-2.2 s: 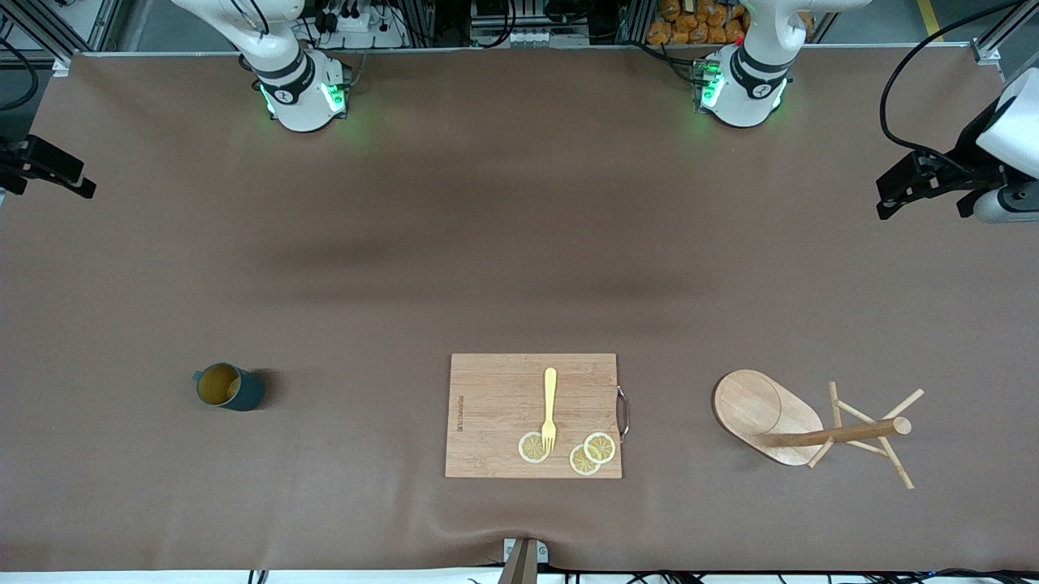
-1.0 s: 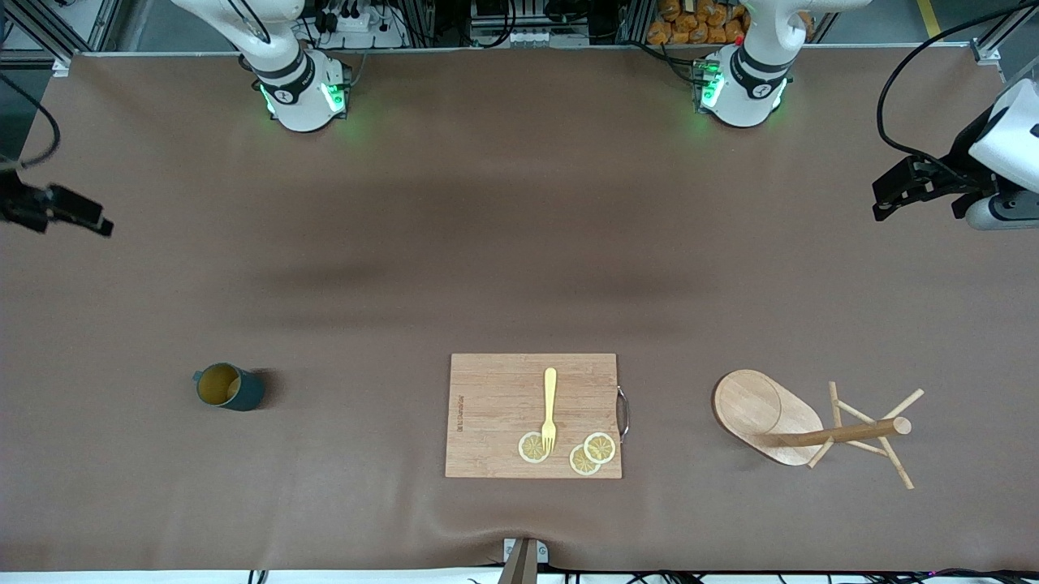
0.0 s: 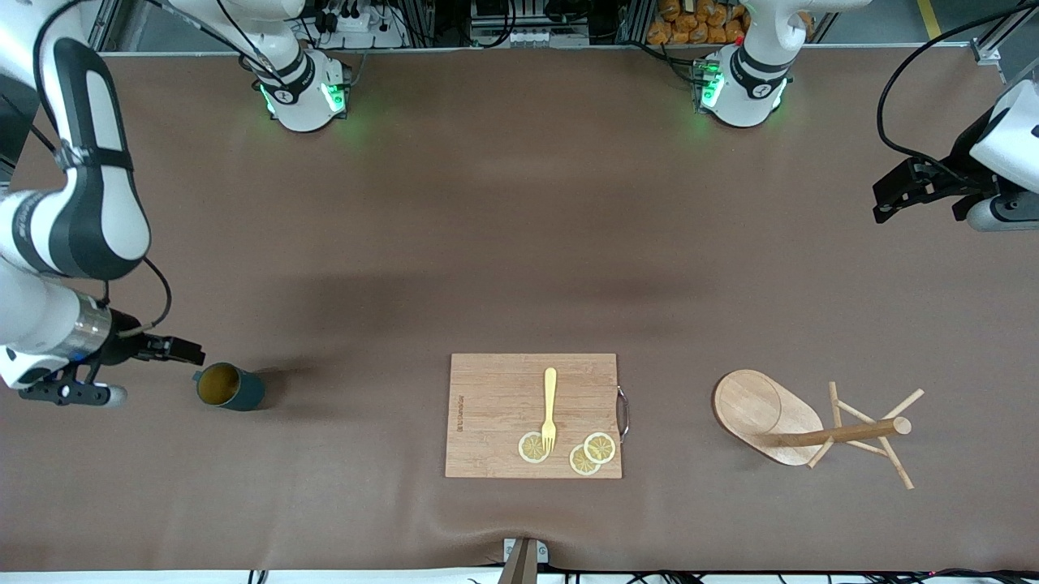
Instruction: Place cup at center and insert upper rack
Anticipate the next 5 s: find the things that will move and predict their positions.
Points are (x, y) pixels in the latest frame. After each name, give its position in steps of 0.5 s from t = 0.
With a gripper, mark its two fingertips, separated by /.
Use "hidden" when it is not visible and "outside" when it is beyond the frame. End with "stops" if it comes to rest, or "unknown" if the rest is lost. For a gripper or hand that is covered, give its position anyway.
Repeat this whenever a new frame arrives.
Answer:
dark teal mug: (229, 388) (229, 388) (229, 388) (229, 388) (229, 388) (236, 388) (246, 388) (256, 388) (266, 388) (283, 385) (318, 377)
robot's left gripper: (879, 218)/(952, 215) (880, 218)/(952, 215) (880, 217)/(953, 214) (881, 217)/(954, 214) (884, 213)/(957, 211) (885, 210)/(959, 208) (885, 205)/(959, 202) (889, 199)/(964, 196) (888, 197)/(963, 194) (861, 194)/(936, 194) (856, 200)/(930, 200)
robot's right gripper: (149, 355)/(198, 360) (190, 383)/(234, 392) (217, 385)/(259, 394) (237, 384)/(260, 390) (249, 389)/(250, 389) (276, 392)/(278, 392) (276, 392)/(278, 392) (276, 392)/(278, 392) (285, 389)/(287, 389) (286, 389)/(288, 389) (372, 361)/(375, 360)

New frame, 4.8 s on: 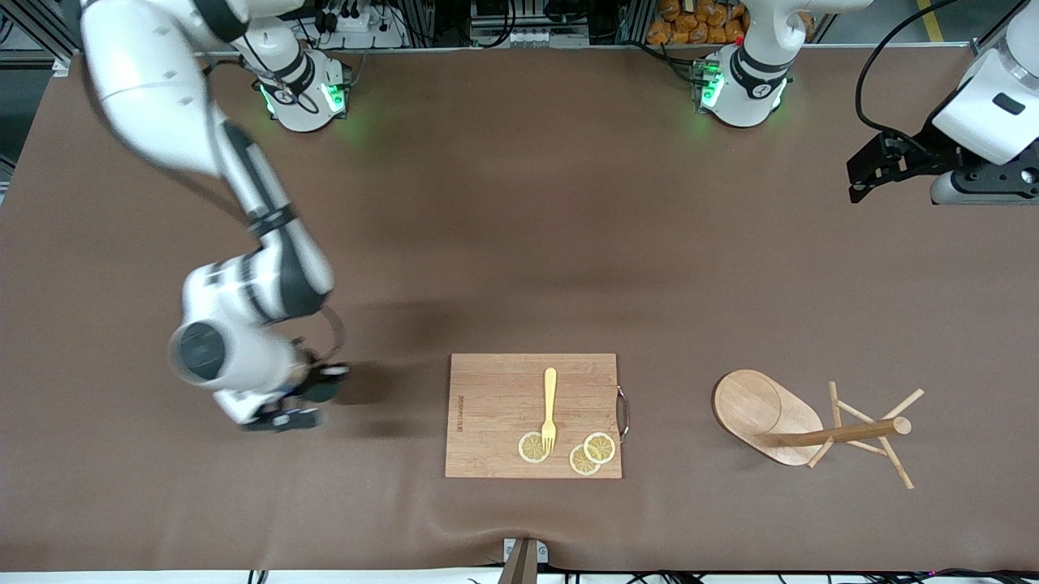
dark teal mug: (310, 381) (330, 372) hidden hidden hidden hidden hidden hidden (534, 266) (536, 259) (537, 256)
robot's left gripper: (855, 198)/(929, 199) (857, 200)/(931, 200) (857, 202)/(930, 202) (854, 209)/(926, 209) (861, 212)/(932, 210) (864, 213)/(935, 211) (864, 213)/(935, 211) (863, 213)/(933, 211) (862, 214)/(932, 212) (894, 217)/(964, 213) (889, 217)/(959, 214)
robot's right gripper: (335, 376)/(337, 376) (352, 367)/(354, 366) (349, 367)/(351, 367) (439, 328)/(441, 327) (512, 285)/(514, 284) (537, 259)/(539, 259) (537, 263)/(539, 263) (536, 266)/(538, 266) (545, 268)/(547, 268) (554, 260)/(555, 260) (542, 262)/(567, 260)

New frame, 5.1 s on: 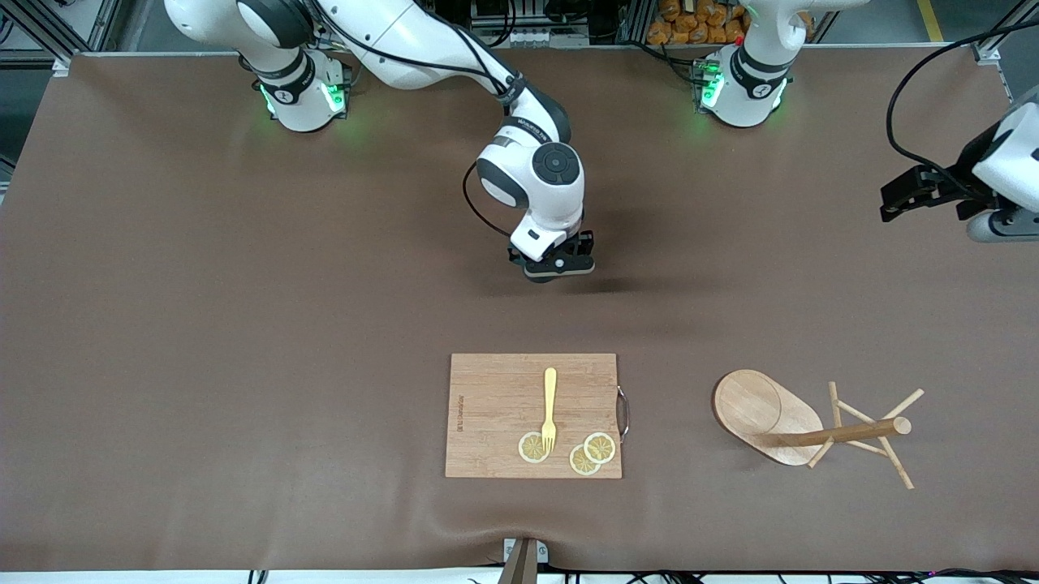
robot's left gripper: (885, 216)/(955, 214) (821, 209)/(891, 208) (800, 197)/(870, 194) (724, 165)/(791, 151) (628, 148)/(687, 123) (511, 181)/(556, 152) (474, 228)/(509, 201) (479, 249)/(511, 223) (484, 258)/(513, 232) (495, 260)/(521, 233) (504, 259)/(527, 233)
robot's right gripper: (540, 262)/(570, 260) (538, 264)/(580, 261) (536, 246)/(581, 243) (471, 268)/(522, 269) (304, 316)/(361, 315) (154, 282)/(218, 280) (24, 194)/(92, 198) (11, 178)/(71, 187) stops

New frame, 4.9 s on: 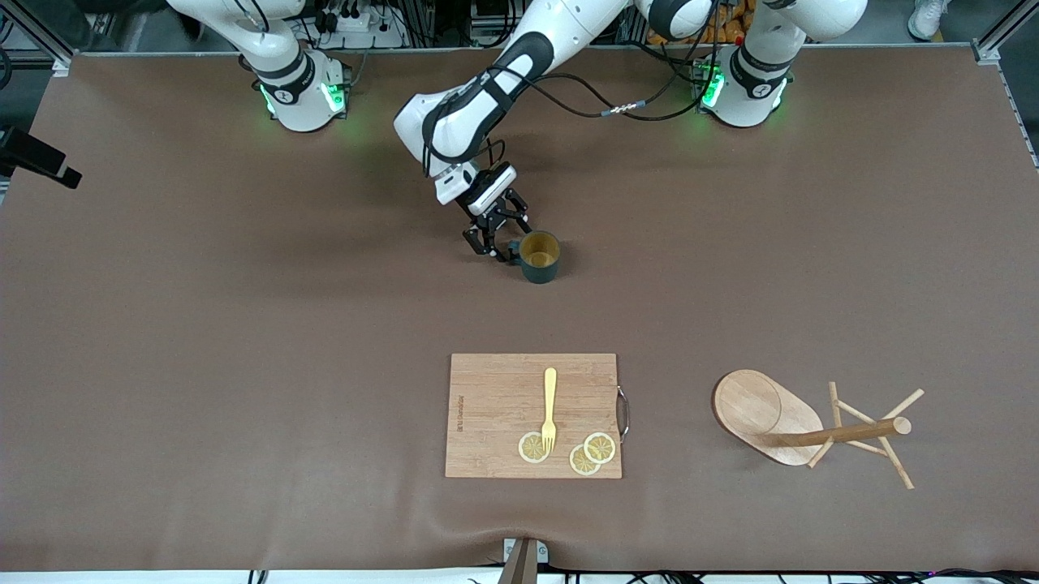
dark teal mug: (537, 256) (537, 256) (538, 256) (540, 254) (535, 249) (527, 229) (545, 195) (551, 185) (553, 195) (555, 209) (565, 224)
robot's left gripper: (504, 259)/(527, 232) (507, 261)/(529, 236) (513, 259)/(527, 243) (517, 255)/(523, 249) (510, 252)/(515, 246) (497, 231)/(502, 224) (505, 195)/(510, 187) (525, 174)/(530, 167) (510, 186)/(516, 180) (509, 193)/(514, 187) (540, 209)/(545, 202)

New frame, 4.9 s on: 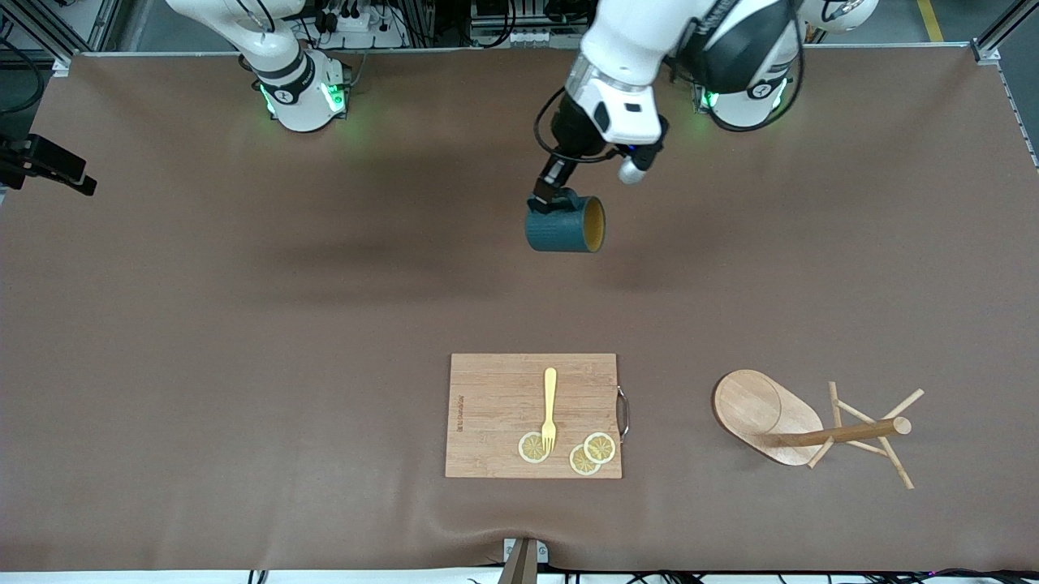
dark teal mug: (563, 222) (576, 236) (594, 246) (627, 260) (660, 274) (686, 289) (715, 298) (752, 318) (779, 339) (805, 359) (812, 374)
robot's left gripper: (536, 208)/(540, 201) (555, 217)/(560, 211) (565, 219)/(571, 213) (592, 236)/(598, 230) (649, 254)/(654, 249) (677, 266)/(680, 261) (715, 277)/(716, 271) (756, 297)/(754, 290) (796, 313)/(792, 308) (819, 334)/(812, 329) (829, 357)/(820, 353)

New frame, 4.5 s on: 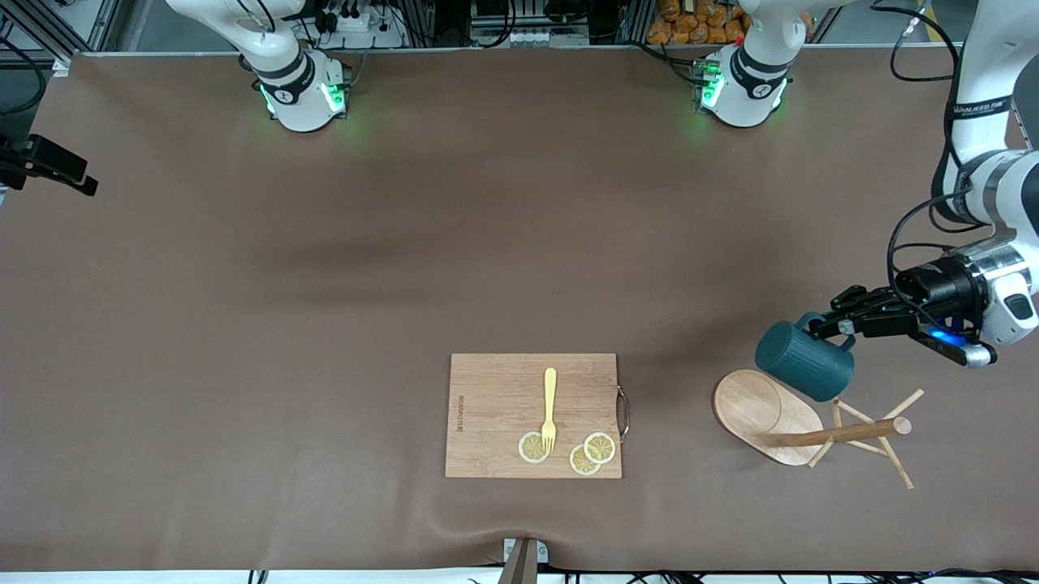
dark teal mug: (805, 359) (812, 374) (819, 389) (825, 396) (830, 397) (836, 397) (845, 400) (842, 405) (839, 409) stops
robot's left gripper: (820, 333)/(813, 328) (828, 356)/(820, 352) (835, 366)/(826, 363) (840, 369)/(830, 366) (845, 368)/(834, 366) (852, 366)/(840, 365) (861, 367)/(847, 367) (855, 373)/(842, 373) (854, 376)/(841, 376) (853, 379)/(840, 379) (869, 380)/(832, 380)

